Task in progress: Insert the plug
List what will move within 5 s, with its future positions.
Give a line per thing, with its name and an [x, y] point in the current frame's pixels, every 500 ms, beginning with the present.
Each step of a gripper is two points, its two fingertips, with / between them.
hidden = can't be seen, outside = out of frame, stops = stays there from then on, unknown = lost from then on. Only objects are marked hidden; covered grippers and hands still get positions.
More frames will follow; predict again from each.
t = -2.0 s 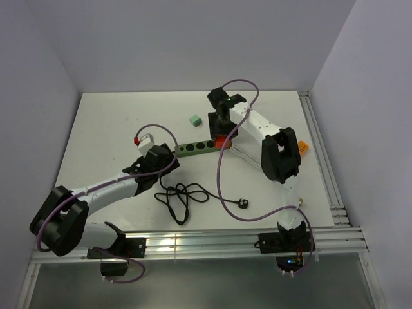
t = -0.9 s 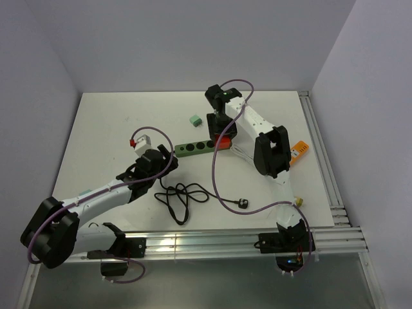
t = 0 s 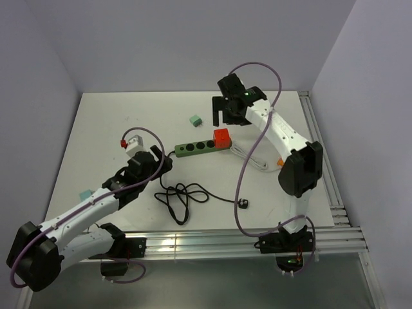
green plug adapter: [196, 120] [196, 120] [196, 120] [196, 120] [196, 120] [196, 120] hidden hidden [190, 131] [196, 167] [193, 168]
robot's left gripper: [155, 167]/[170, 160] [146, 157]/[164, 149] [169, 134]/[186, 135] [182, 109]/[197, 104] [187, 121]/[203, 116] [187, 123]/[203, 119] [188, 122]/[199, 119] [183, 124]/[192, 123] [185, 135]/[193, 137] [192, 172]/[198, 179] [187, 165]/[196, 171]
robot's right gripper: [218, 125]/[240, 125] [227, 159]/[247, 160] [233, 165]/[252, 167] [237, 175]/[255, 177] [237, 178]/[255, 180] [237, 179]/[255, 181] [237, 179]/[255, 181] [236, 178]/[255, 179] [223, 170]/[239, 170] [207, 170]/[216, 169] [199, 172]/[212, 171]

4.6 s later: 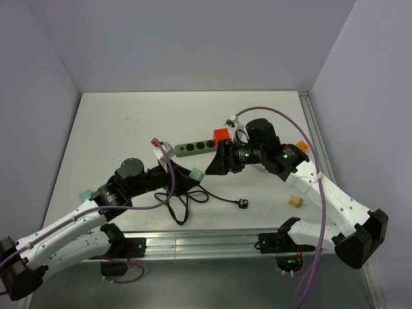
green plug adapter: [197, 175] [192, 166] [193, 164] [196, 170] [200, 184] [198, 188] [198, 181] [190, 163] [191, 164] hidden [190, 165]
robot's left gripper: [193, 173]/[198, 180] [188, 163]/[196, 170] [190, 162]/[199, 169] [189, 166]/[203, 183] [197, 183]/[202, 200] [201, 189]/[203, 200] [201, 185]/[203, 190] [192, 164]/[197, 169] [191, 165]/[196, 171] [192, 163]/[197, 169] [174, 156]/[194, 168]
robot's right gripper: [206, 172]/[215, 170] [198, 169]/[211, 167] [194, 165]/[202, 164] [197, 170]/[201, 168] [202, 186]/[202, 181] [200, 190]/[200, 185] [198, 191]/[200, 178] [190, 163]/[203, 160] [187, 159]/[200, 158] [185, 164]/[196, 162] [184, 159]/[194, 157]

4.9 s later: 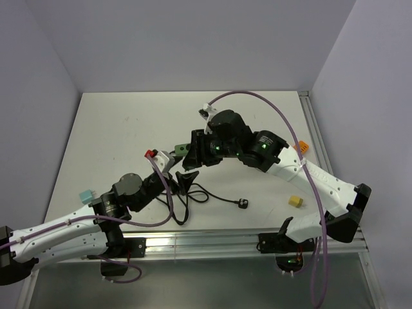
robot's left gripper: [182, 157]/[198, 170] [140, 165]/[162, 161] [131, 168]/[150, 161] [130, 168]/[148, 161] [133, 168]/[151, 161] [133, 169]/[151, 162] [133, 169]/[151, 162] [135, 169]/[152, 163] [136, 171]/[154, 164] [138, 172]/[155, 166] [140, 175]/[157, 168]
robot's right gripper: [184, 162]/[194, 160] [183, 145]/[194, 144] [187, 148]/[197, 146] [196, 140]/[205, 139] [197, 140]/[206, 139] [197, 141]/[206, 140] [197, 144]/[206, 143] [196, 145]/[206, 144] [197, 148]/[206, 147] stops

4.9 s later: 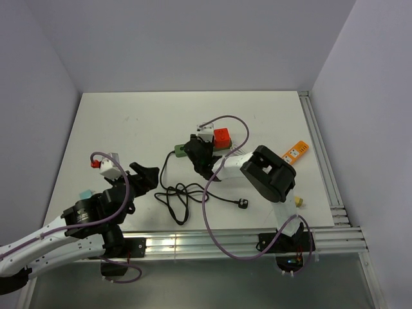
robot's left gripper: [140, 174]/[157, 168] [137, 175]/[154, 168] [136, 176]/[152, 168] [136, 176]/[152, 169] [134, 179]/[154, 170] [121, 168]/[141, 154] [89, 194]/[95, 174] [84, 208]/[84, 189] [85, 208]/[83, 191] [88, 208]/[87, 196] [92, 181]/[95, 172]
robot's right gripper: [196, 149]/[206, 149] [196, 148]/[205, 148] [195, 151]/[205, 150] [193, 167]/[208, 162] [193, 140]/[211, 135] [212, 161]/[230, 155] [216, 164]/[233, 158] [216, 168]/[233, 162] [215, 170]/[231, 163] [215, 173]/[231, 166] [214, 175]/[230, 168]

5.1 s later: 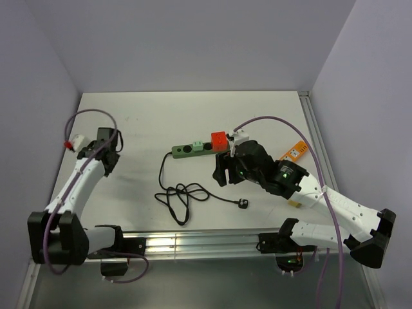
light blue plug adapter: hidden [160, 153] [188, 183] [195, 192] [194, 191] [194, 191] [193, 175] hidden hidden hidden hidden
robot's left gripper: [104, 170]/[109, 161] [160, 155]/[166, 155] [190, 183]/[189, 190] [197, 193]/[195, 201] [197, 192]/[196, 200] [197, 194]/[196, 201] [177, 169]/[188, 176] [122, 170]/[136, 161] stops
robot's right gripper: [214, 175]/[229, 169] [207, 176]/[221, 171] [193, 181]/[200, 172] [196, 187]/[199, 176] [195, 195]/[198, 184] [193, 198]/[195, 189] [191, 178]/[197, 172] [181, 150]/[192, 149] [166, 145]/[177, 143] [180, 146]/[190, 145] [182, 146]/[192, 145]

